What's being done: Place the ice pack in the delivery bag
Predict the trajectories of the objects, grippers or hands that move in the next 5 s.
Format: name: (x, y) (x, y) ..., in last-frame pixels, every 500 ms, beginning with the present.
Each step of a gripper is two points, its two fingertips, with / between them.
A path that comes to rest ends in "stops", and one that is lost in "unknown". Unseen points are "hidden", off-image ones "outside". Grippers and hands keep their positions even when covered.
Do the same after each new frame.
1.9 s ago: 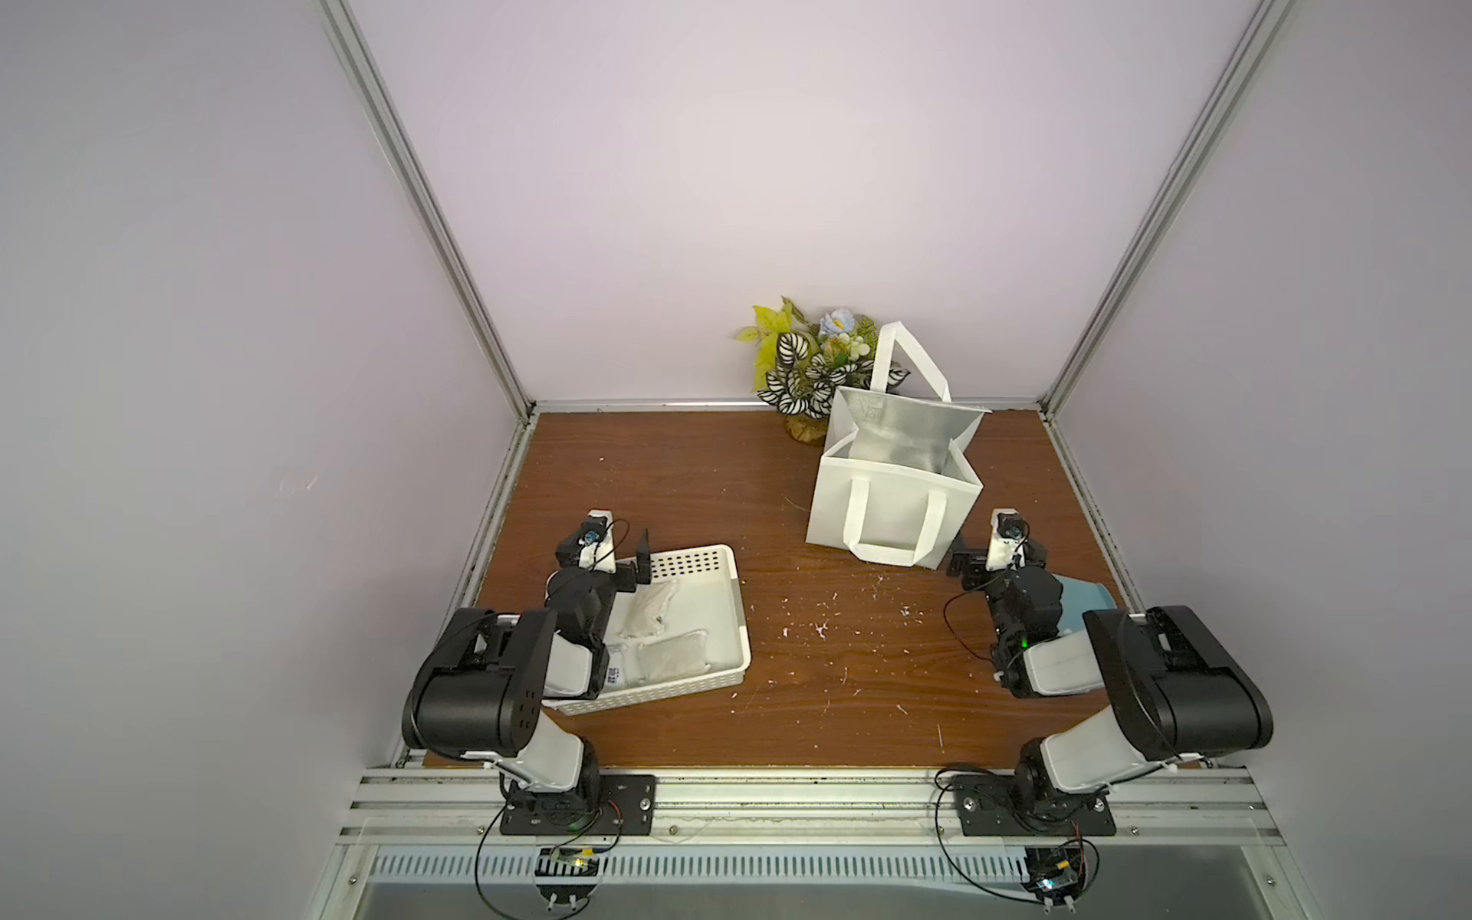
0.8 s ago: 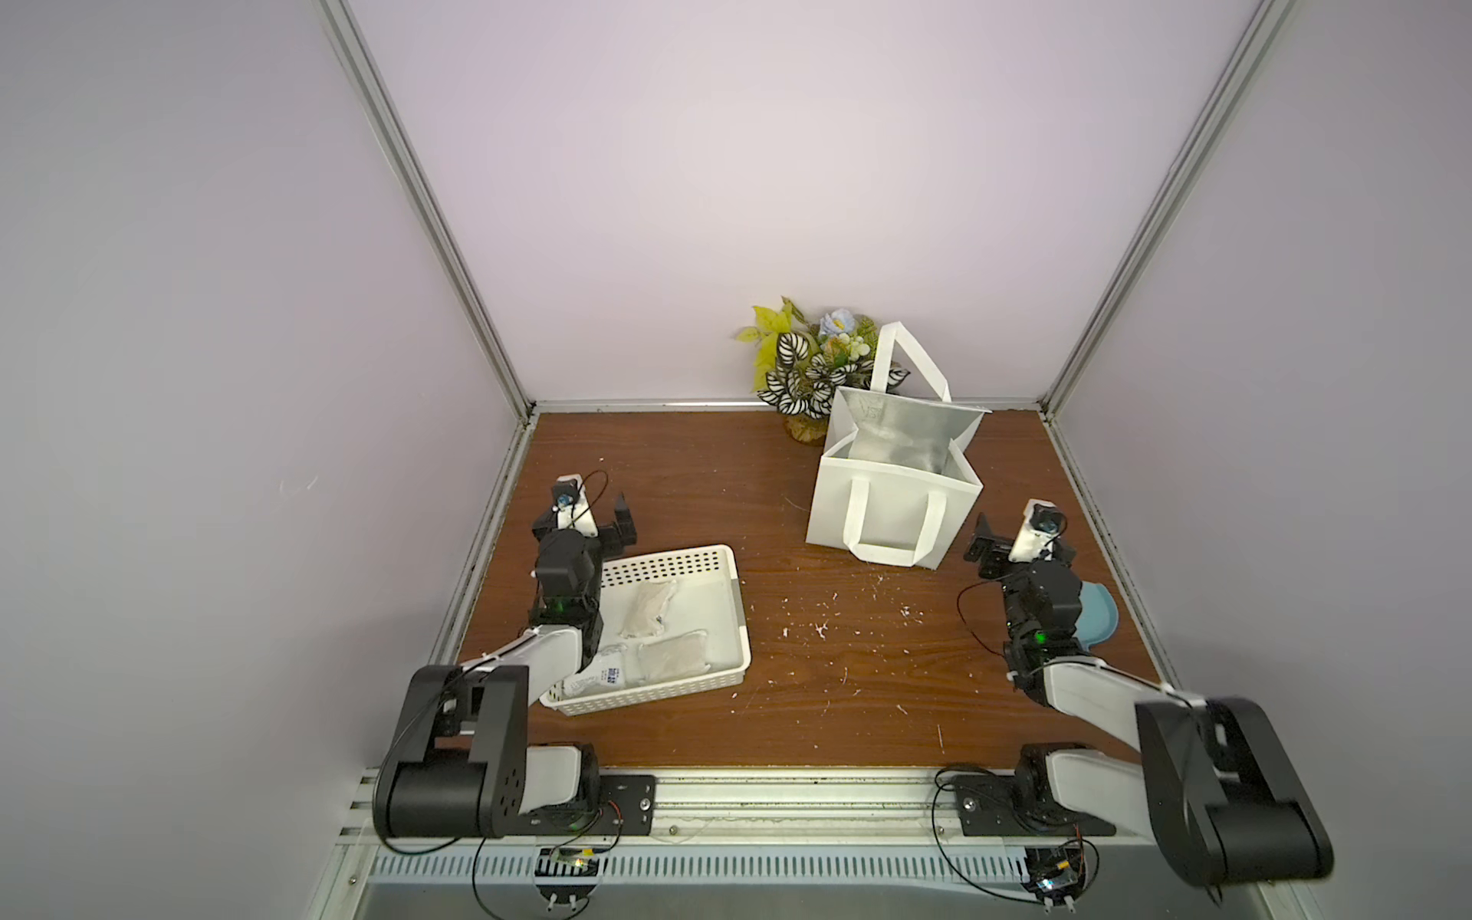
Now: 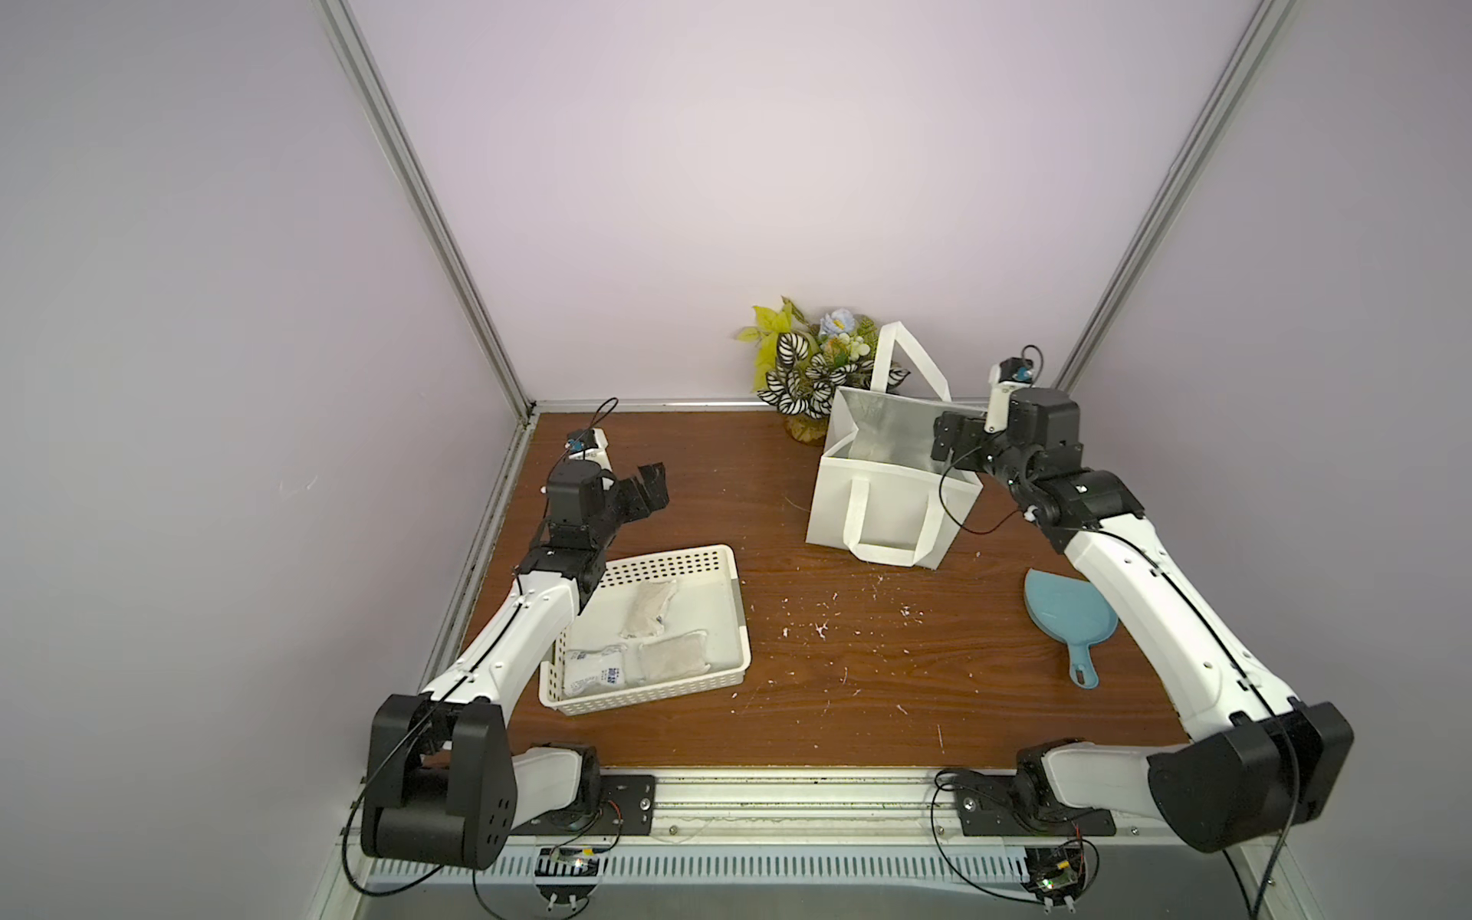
white insulated delivery bag: (895, 469) (888, 471) (874, 490) (846, 522) (845, 537) stops
translucent ice pack: (651, 609) (651, 609) (651, 609) (651, 609) (651, 609) (649, 614) (716, 543) hidden hidden hidden hidden
robot's left gripper: (608, 480)/(658, 466) (613, 486)/(662, 473) (619, 519)/(658, 508) (634, 596)/(677, 588) (627, 623)/(675, 614) (643, 613)/(668, 609) (672, 548)/(698, 545) (798, 481)/(828, 492) (841, 522)/(868, 535) (846, 541)/(872, 554) (828, 518)/(880, 545)
robot's right gripper: (938, 421)/(999, 427) (942, 448)/(960, 447) (926, 454)/(927, 453) (906, 499)/(907, 499) (909, 496)/(910, 496) (908, 496)/(909, 495) (901, 497)/(902, 496) (899, 502)/(900, 501) stops

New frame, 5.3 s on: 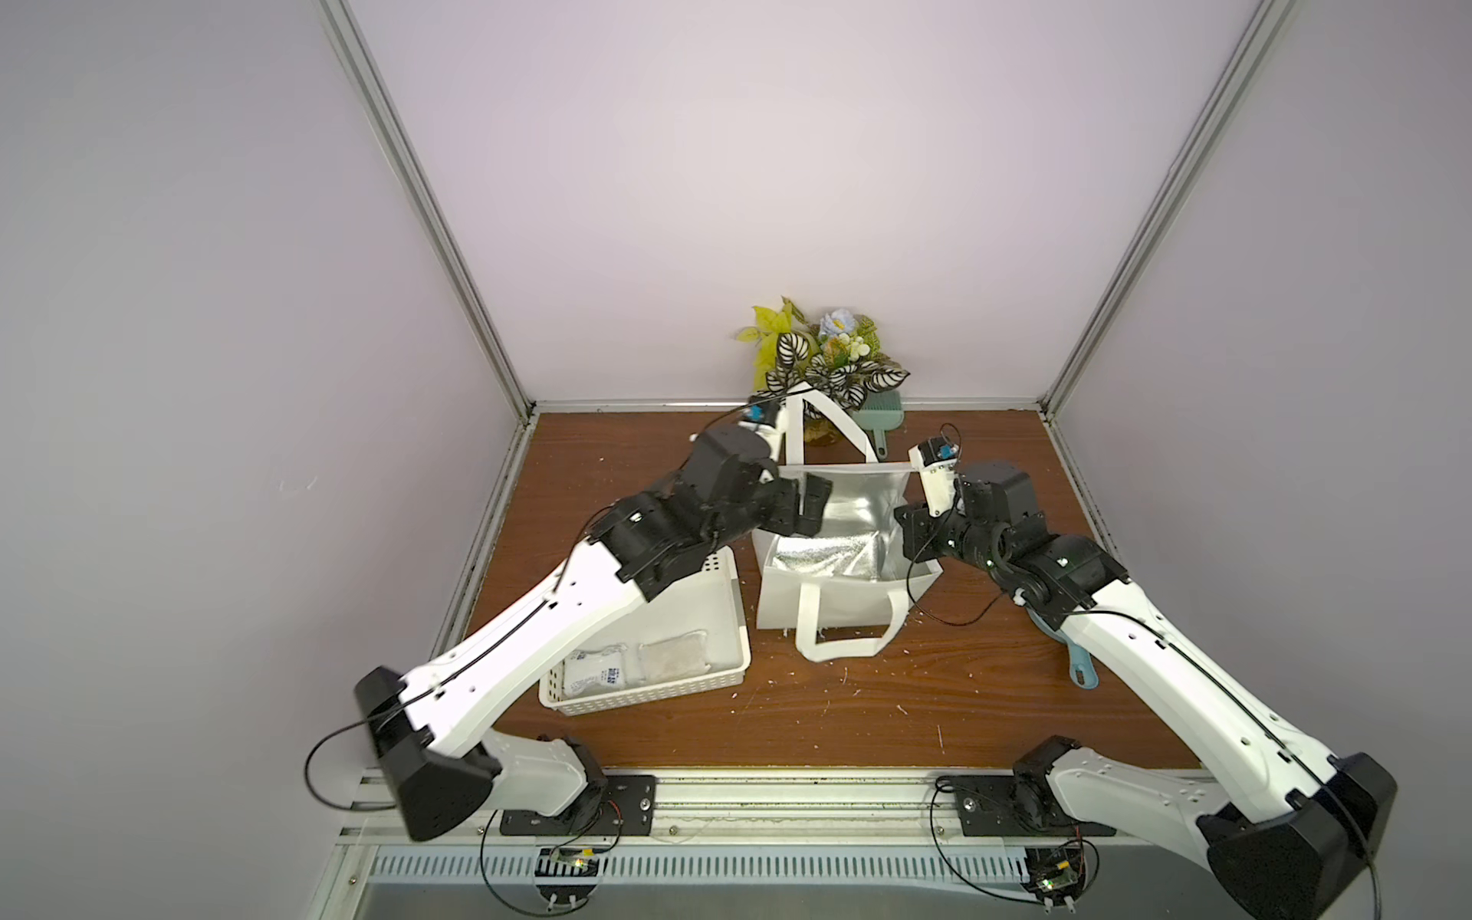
ice pack with blue label: (593, 669) (593, 669) hidden (595, 678) (590, 682) (589, 676) hidden (842, 483) hidden hidden hidden
robot's left gripper: (764, 473)/(828, 487) (633, 569)/(679, 547) (605, 674)/(628, 635) (588, 700)/(608, 655) (582, 703)/(597, 661) (589, 653)/(602, 631) (620, 514)/(642, 505) (796, 458)/(819, 473) (858, 501)/(876, 523) (839, 535)/(853, 557) (835, 557)/(848, 577)

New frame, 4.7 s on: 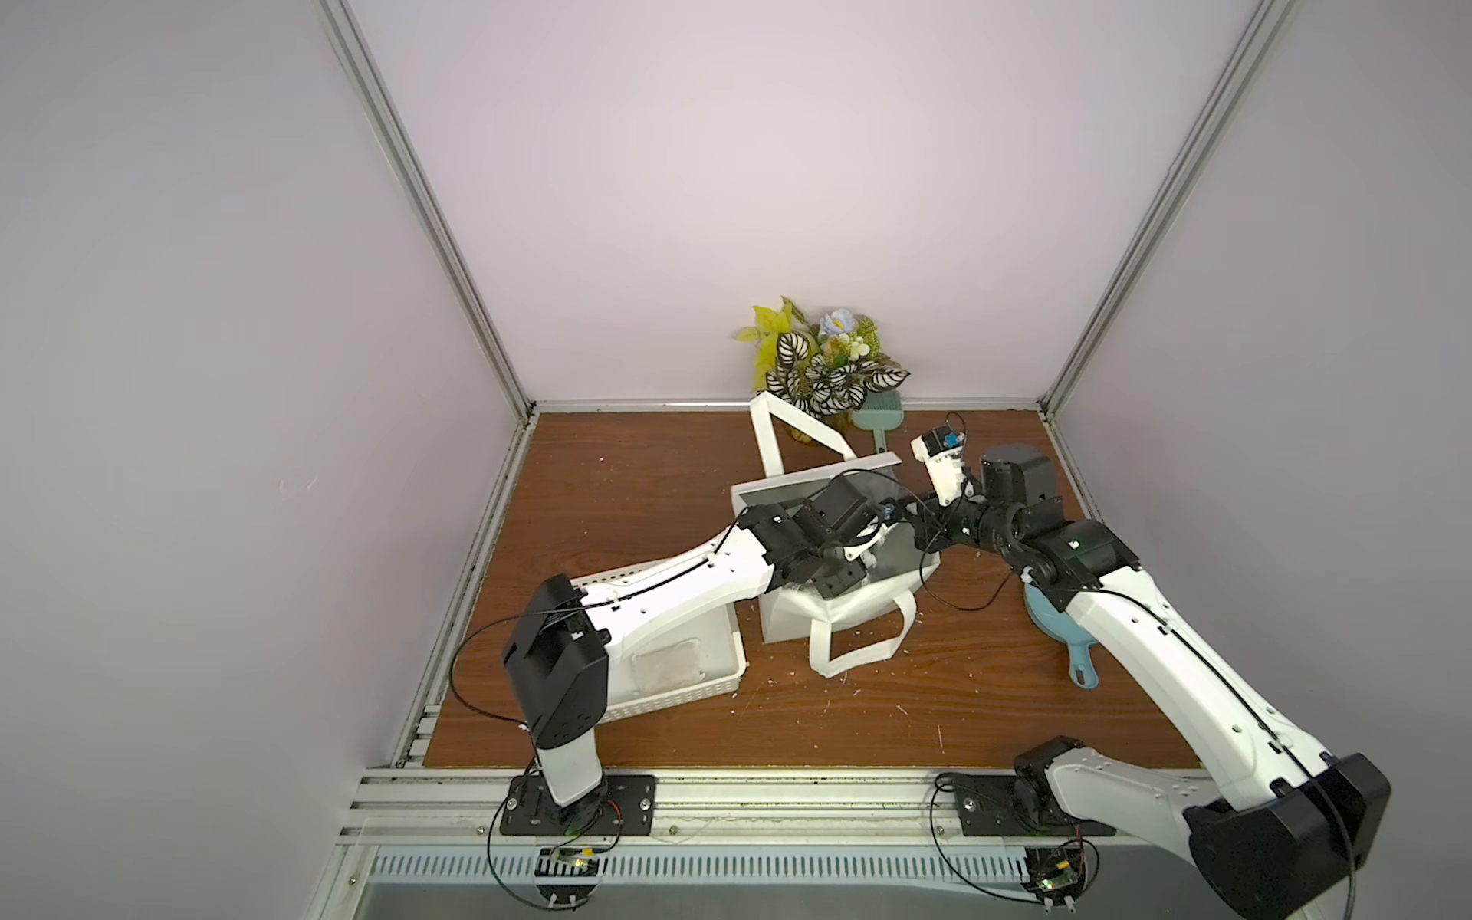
robot's left gripper: (836, 545)/(849, 566) (838, 556)/(856, 585) (833, 523)/(866, 561) (710, 470)/(779, 493) (637, 564)/(689, 555) (657, 625)/(699, 631) (663, 658)/(708, 670) (639, 659)/(687, 670) (635, 611)/(680, 604) (634, 647)/(688, 645) (616, 678)/(669, 688)

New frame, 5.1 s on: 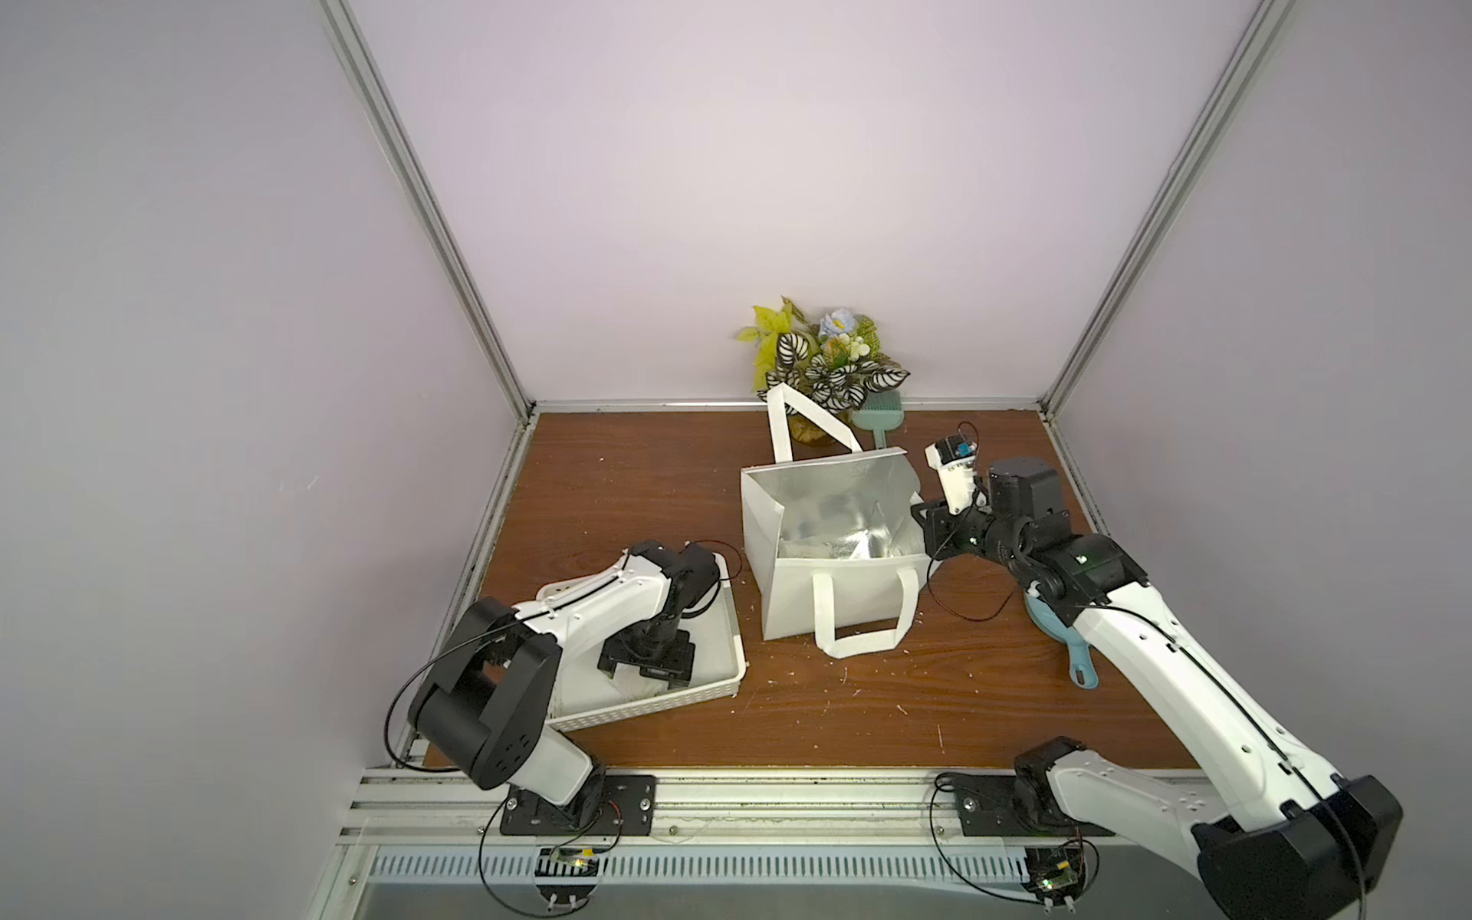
translucent ice pack: (649, 672) (651, 669) (653, 671) (660, 609) hidden (837, 511) hidden hidden hidden (837, 545) (837, 545)
robot's left gripper: (614, 676)/(666, 686) (640, 659)/(681, 663) (648, 683)/(673, 683) (657, 608)/(687, 606) (732, 458)/(766, 467) (847, 501)/(871, 524) (849, 533)/(868, 558) (841, 540)/(866, 575) (813, 456)/(869, 496) (662, 449)/(726, 457) (698, 486)/(733, 495)
robot's right gripper: (912, 508)/(916, 506) (912, 509)/(916, 508) (909, 510)/(914, 509) (909, 509)/(914, 508) (908, 507)/(912, 506) (907, 507)/(911, 506) (911, 511)/(915, 510) (913, 511)/(917, 510) (915, 508)/(923, 507) (914, 460)/(944, 452) (842, 470)/(864, 458)

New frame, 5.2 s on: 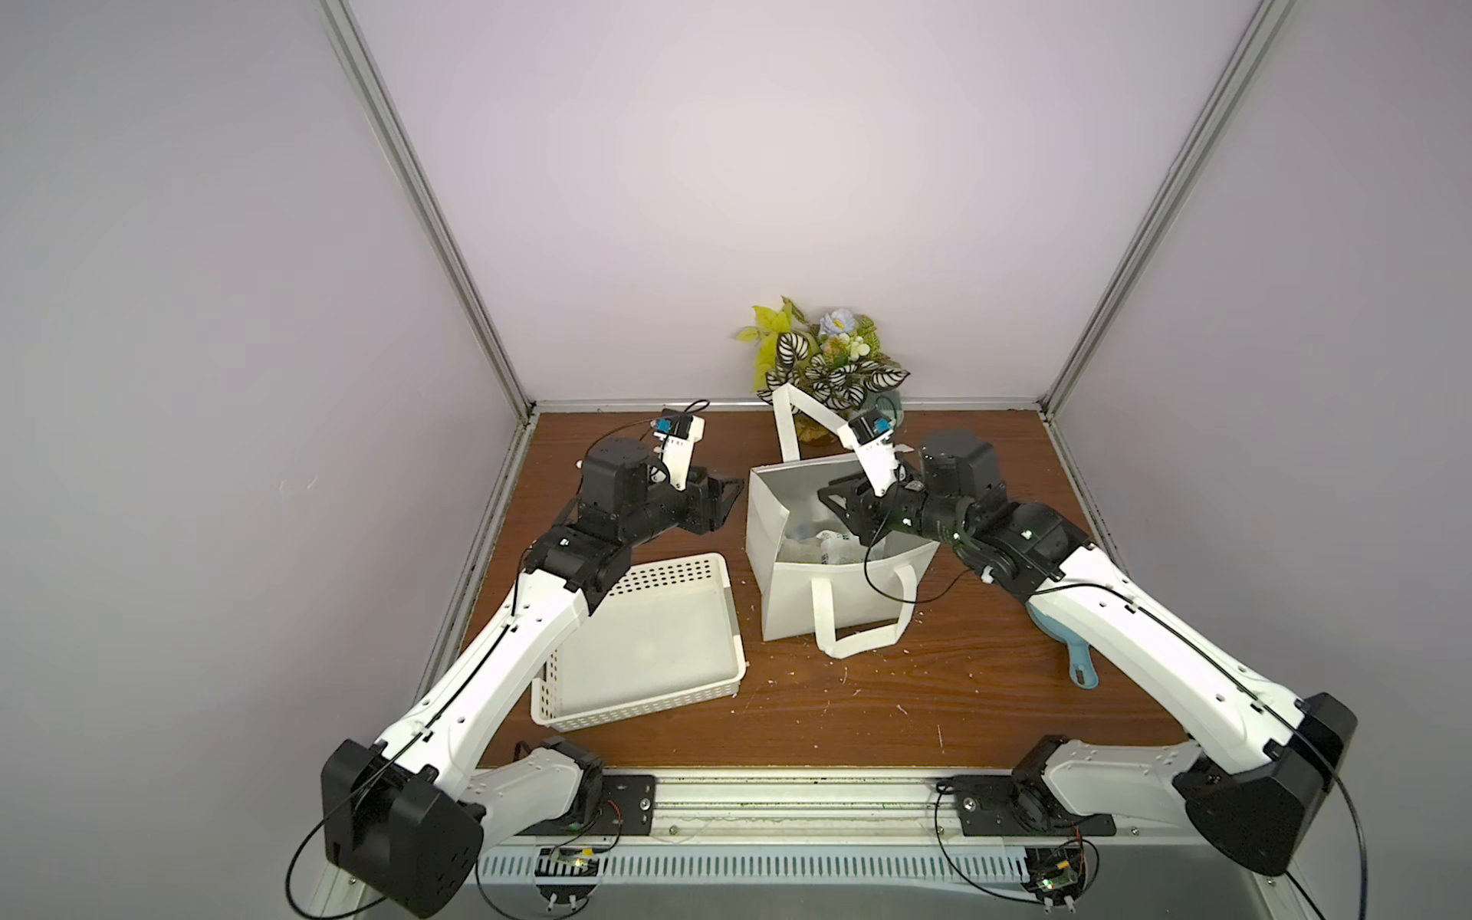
robot's left gripper: (708, 470)/(741, 481) (737, 445)/(765, 460) (751, 454)/(773, 468) (757, 454)/(776, 467) (759, 441)/(777, 453) (760, 444)/(781, 459) (759, 450)/(775, 461) (761, 443)/(775, 453) (766, 447)/(767, 448) (777, 444)/(777, 445) (788, 450)/(788, 450)
robot's right gripper: (821, 491)/(832, 482) (810, 494)/(820, 488) (811, 487)/(822, 481) (812, 471)/(824, 465) (814, 470)/(826, 465) (814, 468)/(826, 462) (812, 469)/(824, 464) (812, 469)/(824, 463) (812, 469)/(824, 463) (856, 475)/(870, 470) (885, 469)/(900, 465)

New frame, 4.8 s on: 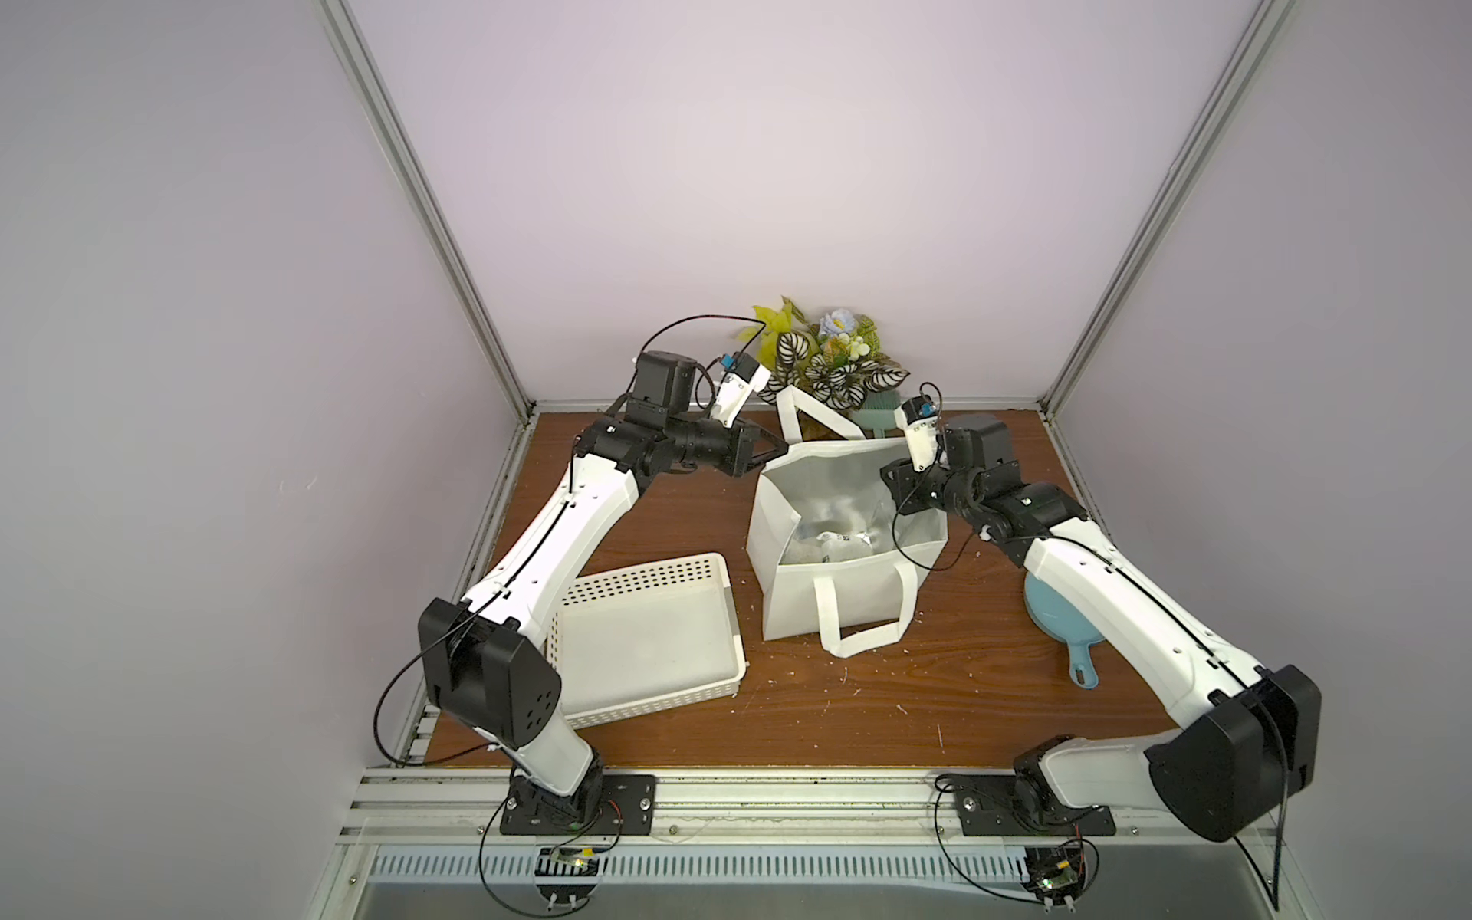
robot's left gripper: (785, 447)/(786, 447) (796, 464)/(797, 464) (794, 459)/(794, 459) (789, 472)/(790, 472) stops
robot's right gripper: (881, 471)/(896, 466) (885, 445)/(901, 440) (890, 479)/(909, 470) (824, 502)/(839, 484) (792, 522)/(802, 502) (783, 512)/(794, 491) (781, 506)/(790, 489) (783, 498)/(786, 492) (789, 491)/(789, 490) (793, 507)/(806, 486) (789, 509)/(799, 490)

